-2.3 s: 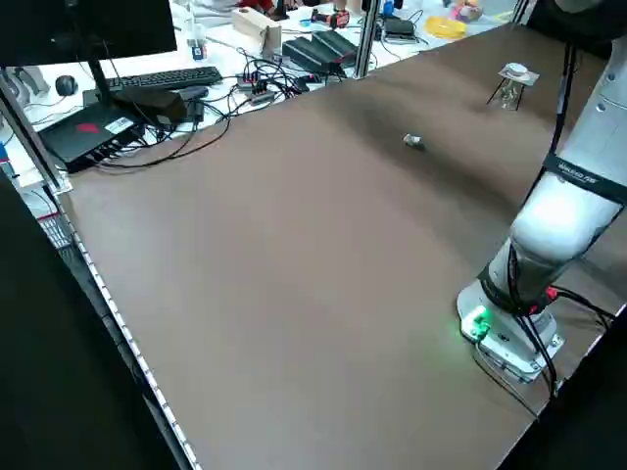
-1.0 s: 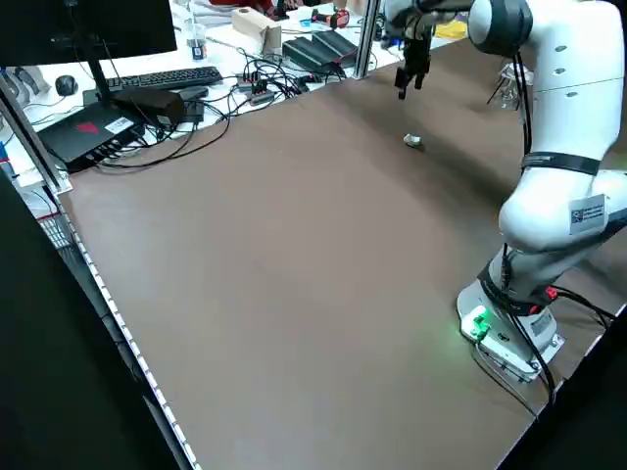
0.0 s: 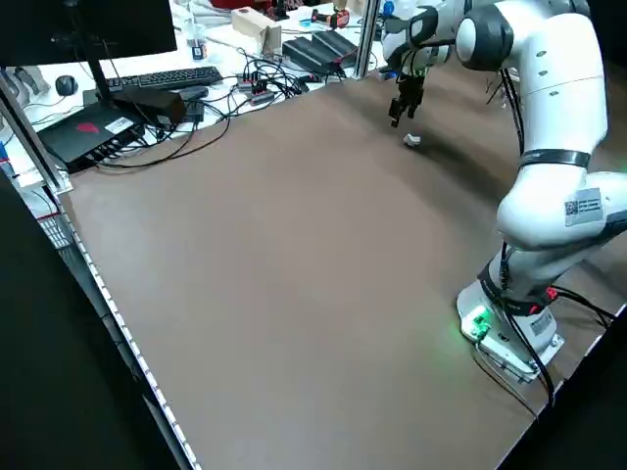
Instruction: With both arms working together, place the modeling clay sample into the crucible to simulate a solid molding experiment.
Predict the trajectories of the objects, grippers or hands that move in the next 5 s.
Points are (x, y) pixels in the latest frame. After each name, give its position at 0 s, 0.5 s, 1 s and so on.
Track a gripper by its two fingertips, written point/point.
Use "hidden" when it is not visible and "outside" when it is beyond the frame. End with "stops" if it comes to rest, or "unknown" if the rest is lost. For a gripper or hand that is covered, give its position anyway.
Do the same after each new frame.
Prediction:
white modeling clay piece: (412, 140) (412, 140) (412, 140) (412, 140) (412, 140) (413, 140) (413, 141) (423, 123) (432, 104) (442, 86) (455, 74)
left gripper: (394, 126)/(410, 117) (398, 132)/(413, 124) (401, 138)/(415, 131) (404, 143)/(416, 135) (406, 144)/(417, 137) (408, 146)/(417, 138) (409, 145)/(415, 139) (419, 127)/(424, 121) (428, 110)/(433, 102) (437, 92)/(443, 84) (450, 79)/(456, 72)

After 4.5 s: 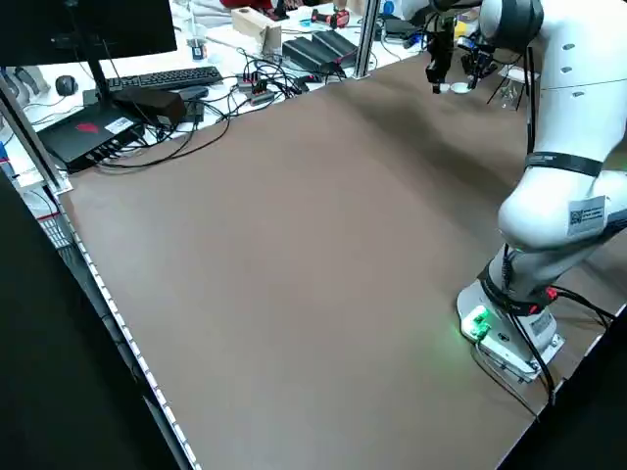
white modeling clay piece: (441, 87) (454, 75) (457, 79) (459, 84) (459, 84) (459, 83) (459, 81) (474, 65) (494, 54) (514, 50) (517, 56)
white ceramic crucible: (460, 88) (459, 93) (459, 92) (460, 90) (460, 89) (460, 87) (459, 84) (474, 68) (494, 56) (514, 52) (517, 58)
left gripper: (436, 93)/(442, 85) (449, 80)/(455, 73) (452, 84)/(458, 77) (454, 90)/(460, 82) (454, 88)/(462, 81) (453, 85)/(464, 78) (447, 83)/(460, 74) (411, 75)/(423, 62) (380, 55)/(393, 42) (365, 27)/(379, 15) (365, 20)/(379, 9)
right gripper: (469, 87)/(472, 88) (467, 92)/(471, 93) (468, 90)/(471, 91) (468, 88)/(471, 89) (468, 87)/(471, 88) (468, 85)/(471, 86) (468, 83)/(471, 84) (483, 65)/(486, 66) (502, 53)/(505, 54) (520, 49)/(523, 51) (523, 55)/(526, 57)

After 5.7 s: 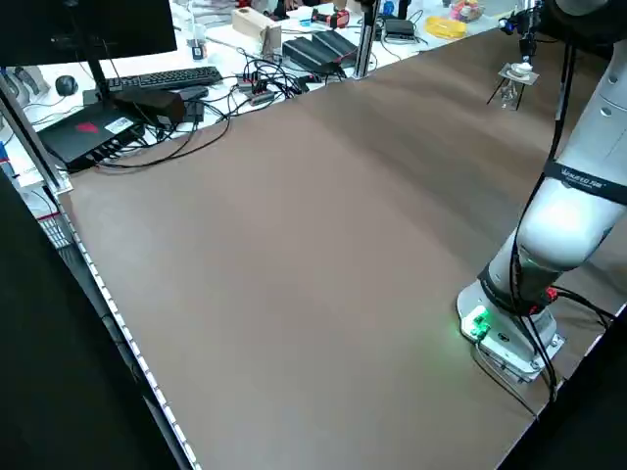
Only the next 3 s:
left gripper: (366, 12)/(381, 1) (364, 25)/(378, 14) (358, 25)/(374, 15) (353, 25)/(370, 16) (356, 24)/(372, 15) (358, 23)/(374, 14) (361, 23)/(376, 13)

